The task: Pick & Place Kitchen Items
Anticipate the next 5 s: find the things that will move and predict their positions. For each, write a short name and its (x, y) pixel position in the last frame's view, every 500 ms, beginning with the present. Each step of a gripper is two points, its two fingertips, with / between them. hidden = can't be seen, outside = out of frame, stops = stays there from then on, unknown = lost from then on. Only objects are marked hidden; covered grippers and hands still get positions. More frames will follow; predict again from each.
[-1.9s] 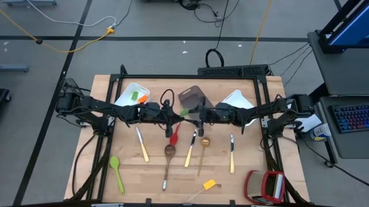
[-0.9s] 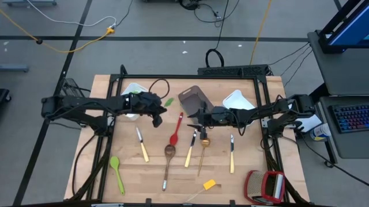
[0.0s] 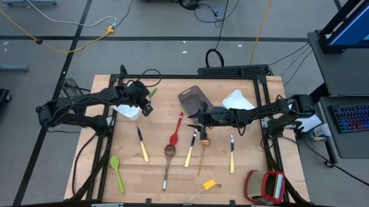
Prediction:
green silicone spatula with clear handle: (146, 99) (135, 97) (132, 97) (131, 100) (132, 103) (133, 103) (133, 103) hidden (133, 103) stops
robot's left gripper: (149, 102)/(149, 102) (137, 99)/(137, 99) (133, 99)/(134, 100) (134, 101)/(134, 101) (132, 105)/(133, 105) (130, 103)/(133, 105) (136, 101)/(139, 103) (146, 102)/(149, 104) (154, 117)/(157, 119) (153, 127)/(156, 129) (141, 134)/(145, 135)

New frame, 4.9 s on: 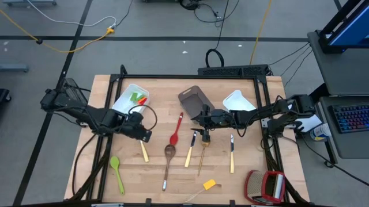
robot's left gripper: (143, 133)/(147, 134) (138, 142)/(142, 143) (141, 148)/(145, 149) (141, 148)/(145, 149) (141, 148)/(145, 149) (140, 150)/(144, 150) (139, 151)/(144, 151) (139, 153)/(144, 153) (139, 151)/(144, 151) (140, 147)/(144, 147) (139, 151)/(143, 151)

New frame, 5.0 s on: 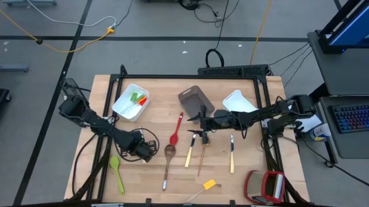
knife with cream handle: (142, 144) (142, 144) (144, 144) (146, 142) (147, 138) (152, 127) (167, 118) (172, 115) (178, 113) (182, 111) (184, 110)
robot's left gripper: (139, 151)/(143, 151) (138, 151)/(143, 152) (139, 149)/(143, 151) (139, 148)/(140, 149) (141, 145)/(142, 146) (149, 133)/(150, 134) (164, 122)/(165, 123) (180, 114)/(181, 116) (184, 110)/(184, 112) stops
robot's right gripper: (188, 130)/(187, 121) (188, 130)/(187, 121) (188, 130)/(187, 121) (188, 130)/(187, 121) (188, 130)/(187, 121) (186, 129)/(186, 120) (186, 128)/(186, 119) (185, 121)/(186, 112) (180, 118)/(181, 109) (177, 115)/(177, 109) (177, 115)/(177, 112)

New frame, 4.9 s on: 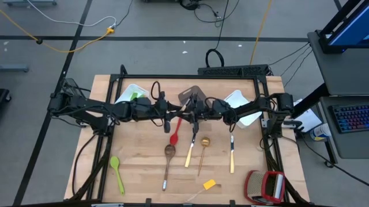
knife with cream handle: (182, 111) (192, 108) (203, 104) (206, 101) (203, 100) (203, 103) (203, 105) (203, 106) (204, 106) (205, 107) (199, 105)
grey plastic bin: (196, 104) (196, 104) (196, 104) (196, 104) (196, 104) (196, 104) (195, 103) (193, 102) (191, 101) (188, 99) (187, 99)
robot's left gripper: (183, 109)/(184, 111) (181, 111)/(181, 114) (176, 112)/(177, 115) (171, 105)/(173, 108) (169, 97)/(170, 100) stops
robot's right gripper: (177, 114)/(177, 111) (180, 114)/(181, 111) (201, 104)/(202, 102) (212, 109)/(213, 107) (214, 114)/(216, 112) (212, 115)/(214, 114) (207, 115)/(209, 115) (205, 114)/(208, 113) (203, 112)/(205, 111) (199, 109)/(201, 108) (198, 109)/(200, 107)

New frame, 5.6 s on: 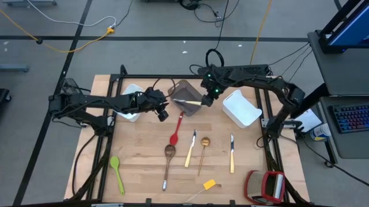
knife with cream handle: (191, 148) (191, 148) (191, 148) (191, 148) (191, 148) (191, 149) (192, 148) (190, 139) (185, 126) (183, 115) (183, 108)
robot's left gripper: (167, 101)/(169, 103) (164, 116)/(165, 118) (153, 131)/(155, 133) (154, 128)/(155, 130) (156, 128)/(158, 130) (157, 128)/(158, 130) (157, 127)/(158, 130) (157, 127)/(158, 129) (157, 126)/(158, 128) (157, 124)/(159, 126) (166, 108)/(168, 110)
robot's right gripper: (201, 104)/(203, 101) (199, 101)/(201, 97) (189, 117)/(187, 110) (197, 146)/(191, 139) (192, 167)/(186, 160) (188, 162)/(183, 155) (187, 153)/(186, 152) (183, 145)/(182, 143) (179, 130)/(178, 128) (174, 116)/(173, 114) (176, 110)/(175, 107)

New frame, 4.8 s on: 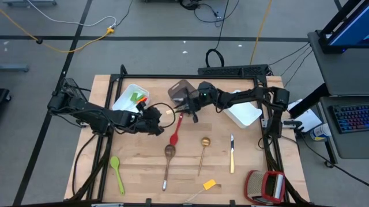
knife with cream handle: (183, 108) (183, 107) (183, 106) (184, 102) (183, 100) stops
robot's left gripper: (160, 111)/(162, 114) (169, 104)/(171, 107) (174, 100)/(176, 103) (174, 95)/(176, 98) (172, 96)/(173, 98) (183, 97)/(184, 99) (184, 98)/(185, 101) (182, 98)/(183, 100) (178, 101)/(179, 104) (166, 104)/(167, 107) (166, 107)/(167, 110)
robot's right gripper: (175, 111)/(174, 109) (176, 108)/(175, 106) (175, 107)/(175, 105) (176, 103)/(176, 101) (180, 102)/(180, 100) (178, 102)/(178, 100) (181, 98)/(182, 96) (185, 97)/(187, 93) (190, 94)/(193, 88) (196, 103)/(198, 96) (193, 124)/(193, 115)

